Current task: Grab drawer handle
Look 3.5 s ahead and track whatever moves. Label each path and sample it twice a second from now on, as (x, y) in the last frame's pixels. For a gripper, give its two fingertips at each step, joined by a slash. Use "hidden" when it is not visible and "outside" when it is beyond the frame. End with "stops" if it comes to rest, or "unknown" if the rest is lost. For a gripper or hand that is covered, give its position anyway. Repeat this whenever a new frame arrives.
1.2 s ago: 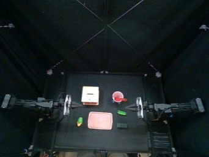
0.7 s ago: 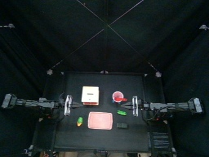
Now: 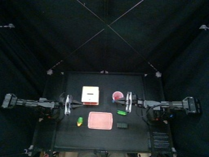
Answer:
robot's left gripper: (82, 103)/(81, 108) (86, 104)/(86, 110) (85, 104)/(87, 107) (86, 104)/(90, 106) (87, 105)/(91, 105) (88, 104)/(92, 104) (88, 103)/(93, 103) (88, 103)/(93, 103)
robot's right gripper: (117, 101)/(117, 101) (107, 97)/(107, 97) (100, 93)/(100, 93) (96, 92)/(96, 92) (93, 91)/(93, 91) stops

